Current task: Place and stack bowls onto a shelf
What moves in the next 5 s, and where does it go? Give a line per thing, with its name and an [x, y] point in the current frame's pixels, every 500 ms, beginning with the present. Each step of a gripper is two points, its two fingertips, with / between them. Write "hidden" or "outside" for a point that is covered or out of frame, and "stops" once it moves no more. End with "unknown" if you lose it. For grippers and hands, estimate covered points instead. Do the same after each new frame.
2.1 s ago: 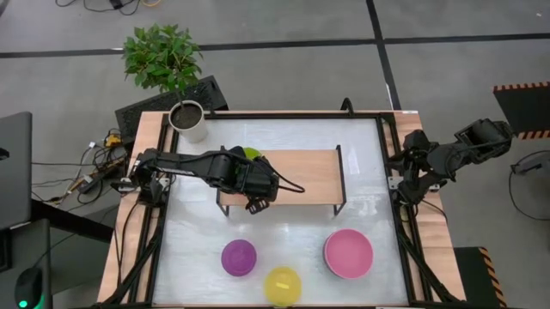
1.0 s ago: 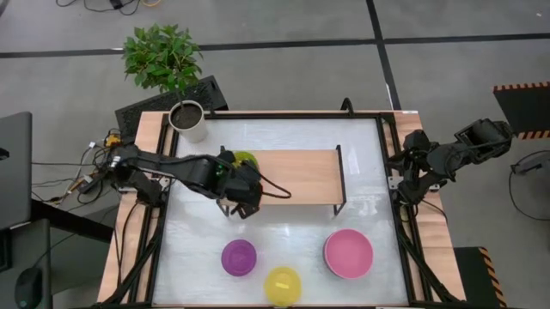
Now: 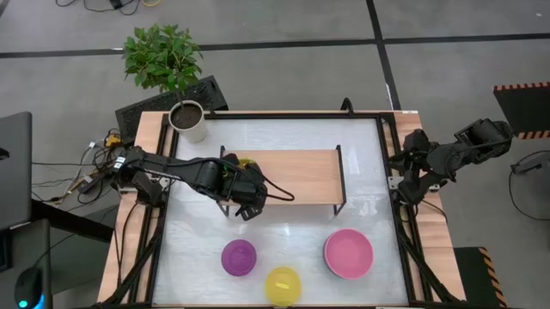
yellow bowl: [283, 286] [283, 286] [283, 286] [283, 286] [283, 286] [284, 287] [285, 282] [287, 270] [274, 207] [257, 169] [235, 163]
robot's left gripper: [251, 185]/[252, 188] [259, 201]/[262, 209] [278, 249]/[280, 258] [291, 269]/[292, 277] [286, 267]/[287, 275] [283, 268]/[283, 273] [287, 267]/[287, 267] [285, 259]/[285, 259] [259, 187]/[259, 187] [255, 160]/[255, 160] [215, 156]/[215, 156]

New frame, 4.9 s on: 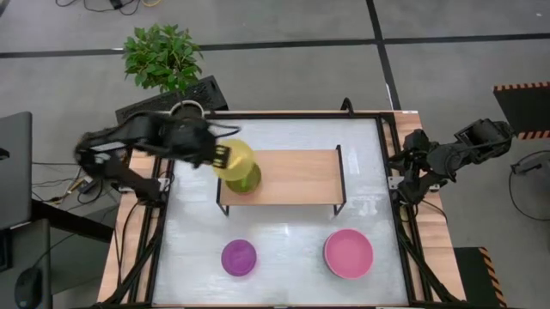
yellow bowl: [233, 160] [242, 174] [242, 173] [242, 174] stops
robot's left gripper: [218, 153]/[218, 153] [228, 169]/[228, 169] [228, 166]/[228, 166] [228, 165]/[230, 166] [224, 162]/[232, 165] [227, 167]/[227, 167] [233, 170]/[233, 170] [238, 234]/[239, 236] [231, 250]/[237, 260] [229, 248]/[236, 255] [229, 241]/[235, 251]

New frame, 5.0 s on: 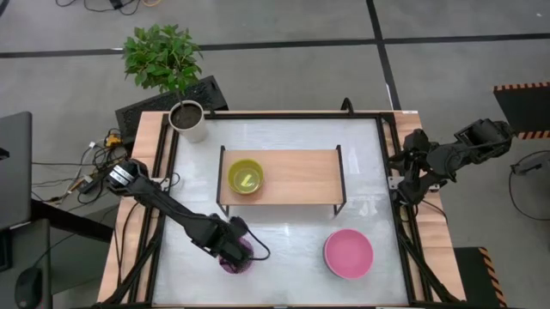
purple bowl: [236, 255] [236, 255] [242, 258] [248, 264] [251, 268] [251, 268] [251, 268] [251, 268] [263, 266] [260, 238] [252, 203]
robot's left gripper: [229, 241]/[235, 251] [222, 238]/[229, 245] [230, 249]/[231, 250] [248, 239]/[248, 239] [242, 243]/[245, 246] [240, 247]/[247, 253] [239, 247]/[245, 254] [238, 254]/[243, 260] [253, 259]/[253, 259] [244, 184]/[244, 184] [235, 153]/[235, 153]

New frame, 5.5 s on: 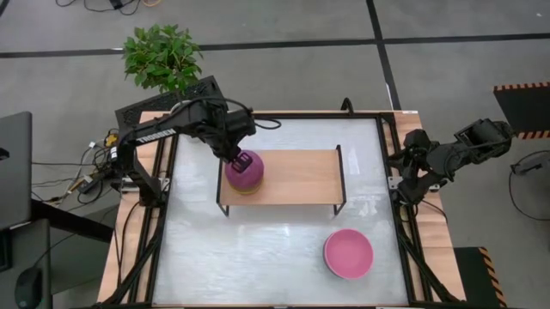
robot's left gripper: [234, 159]/[234, 159] [233, 158]/[236, 162] [236, 155]/[238, 158] [233, 163]/[233, 163] [256, 169]/[256, 169] [305, 210]/[305, 210] [339, 242]/[339, 242] [335, 238]/[336, 239] [327, 233]/[333, 242] [326, 234]/[332, 243] [322, 236]/[327, 243]

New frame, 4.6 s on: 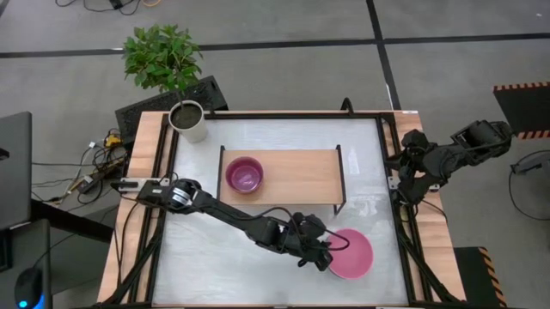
pink bowl: [349, 253] [349, 254] [349, 255] [350, 256] [327, 205] [309, 182] [299, 176] [297, 174] stops
robot's left gripper: [325, 234]/[332, 243] [323, 238]/[326, 242] [327, 243]/[327, 243] [335, 234]/[335, 234] [308, 188]/[308, 188] [291, 165]/[291, 165] [284, 158]/[284, 158] [283, 153]/[285, 155] [289, 151]/[295, 159] [303, 222]/[304, 232] [317, 247]/[322, 256]

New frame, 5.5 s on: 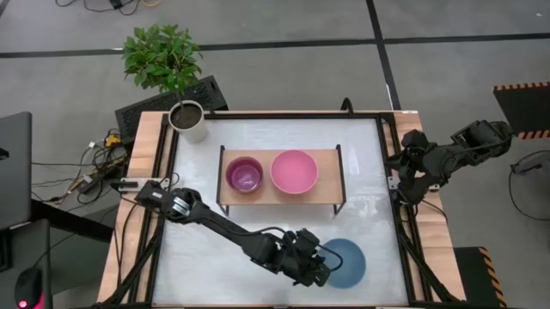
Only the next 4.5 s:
blue bowl: [341, 263] [344, 264] [345, 273] [344, 270] [323, 218] [304, 173] [298, 164] [297, 163] [296, 167] [295, 168]
robot's left gripper: [319, 252]/[325, 259] [322, 254]/[324, 256] [328, 254]/[328, 254] [326, 250]/[326, 250] [304, 203]/[304, 203] [283, 157]/[283, 157] [280, 143]/[280, 143] [281, 145]/[281, 145] [282, 149]/[282, 149] [280, 148]/[284, 150]

